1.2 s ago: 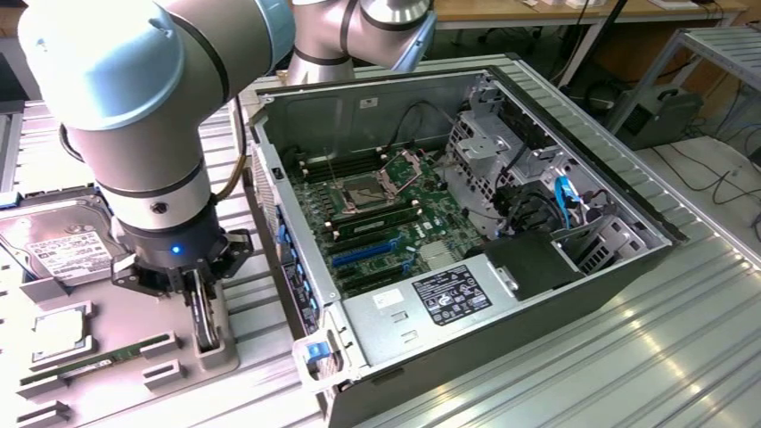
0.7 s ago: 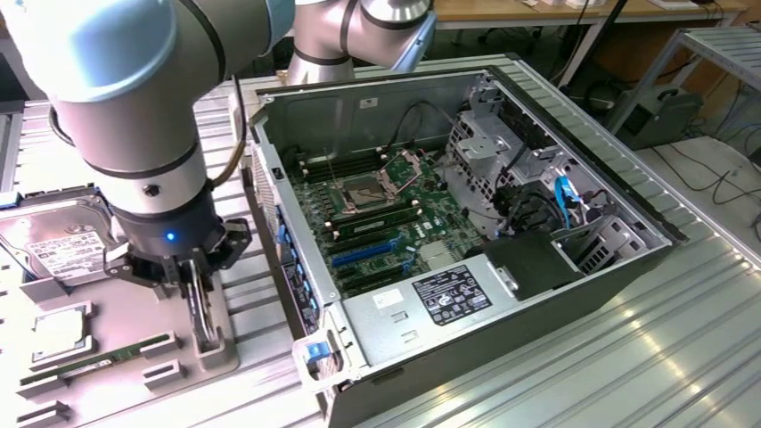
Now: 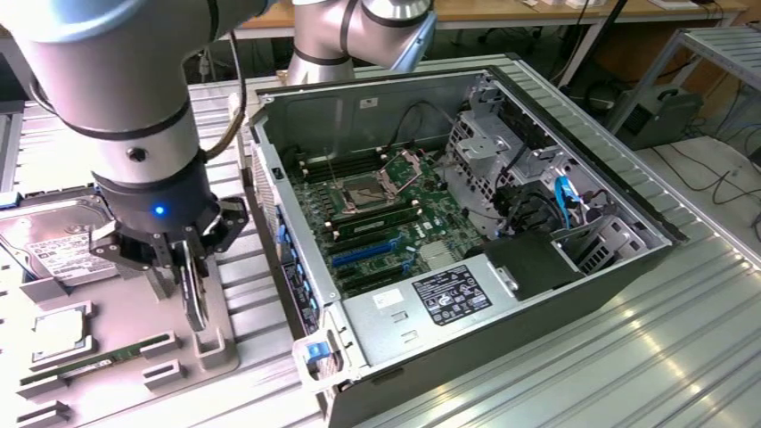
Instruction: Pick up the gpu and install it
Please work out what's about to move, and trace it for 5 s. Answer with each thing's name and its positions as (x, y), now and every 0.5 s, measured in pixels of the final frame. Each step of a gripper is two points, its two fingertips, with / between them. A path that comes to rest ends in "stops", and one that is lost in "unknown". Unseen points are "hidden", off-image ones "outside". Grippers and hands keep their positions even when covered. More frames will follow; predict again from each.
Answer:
graphics card: (190, 281) (186, 270) (181, 259) (177, 248) (173, 236) (168, 224) (164, 213) (160, 198) (155, 182) (157, 174) (161, 168)
gripper: (202, 272)/(184, 276) (198, 262)/(179, 267) (195, 253)/(175, 257) (190, 239)/(169, 244) (187, 231)/(166, 235) (183, 219)/(160, 223) (178, 206)/(155, 210) (174, 194)/(149, 198) (168, 178)/(143, 182) (164, 166)/(138, 170) (174, 164)/(148, 169)

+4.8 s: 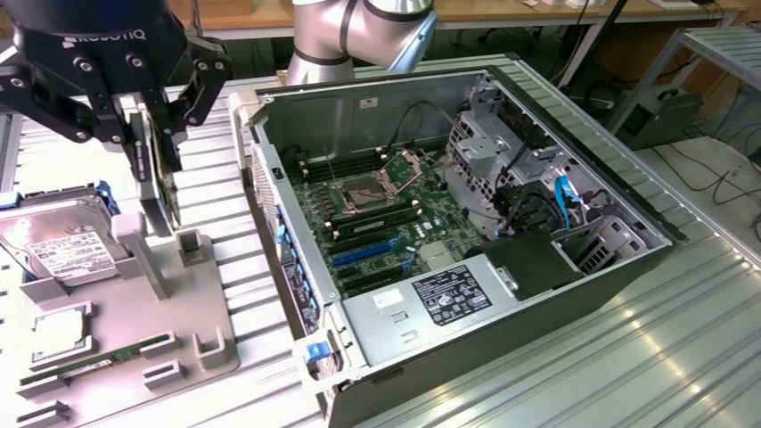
graphics card: (158, 169) (166, 168) (173, 167) (180, 166) (189, 165) (199, 163) (207, 162) (218, 161) (229, 160) (240, 159) (251, 158)
gripper: (171, 164)/(145, 169) (179, 164)/(154, 169) (186, 164)/(161, 168) (193, 163)/(168, 168) (203, 163)/(178, 167) (211, 162)/(187, 166) (220, 161)/(197, 166) (227, 161)/(204, 165) (235, 160)/(213, 164) (247, 158)/(225, 162) (259, 157)/(238, 161)

